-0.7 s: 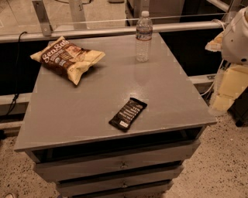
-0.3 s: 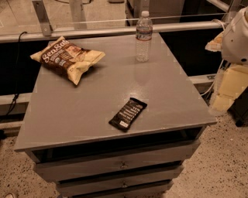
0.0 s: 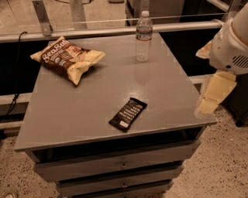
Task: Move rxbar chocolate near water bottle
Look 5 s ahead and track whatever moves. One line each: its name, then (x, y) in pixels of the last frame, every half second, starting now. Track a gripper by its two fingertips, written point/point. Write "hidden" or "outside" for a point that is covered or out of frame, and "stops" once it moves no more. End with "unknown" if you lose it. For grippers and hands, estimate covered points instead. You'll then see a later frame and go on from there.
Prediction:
black RXBAR chocolate bar: (128, 114) (128, 114) (128, 114) (128, 114) (129, 111) (129, 108) (135, 101) (144, 89) (153, 72) (155, 64) (158, 61)
robot gripper with yellow fingers: (200, 115)/(197, 55) (162, 122)/(169, 70) (139, 127)/(150, 82) (123, 130)/(135, 92) (121, 124)/(128, 102) (124, 117)/(126, 107) (130, 110)/(133, 101) (139, 98)/(142, 89) (148, 82)/(151, 72) (151, 73)/(153, 65) (155, 64)/(156, 58)

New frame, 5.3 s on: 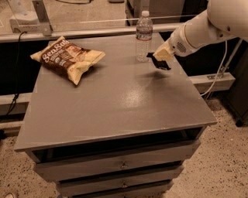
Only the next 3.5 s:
black RXBAR chocolate bar: (159, 61) (158, 61) (157, 60) (156, 60) (157, 61) (157, 62) (155, 63) (154, 64)
robot gripper with yellow fingers: (157, 59)/(157, 55) (156, 60)/(156, 56) (155, 61)/(155, 56) (154, 63)/(155, 58) (154, 64)/(155, 58) (156, 65)/(160, 55) (163, 65)/(175, 45) (169, 65)/(190, 35)

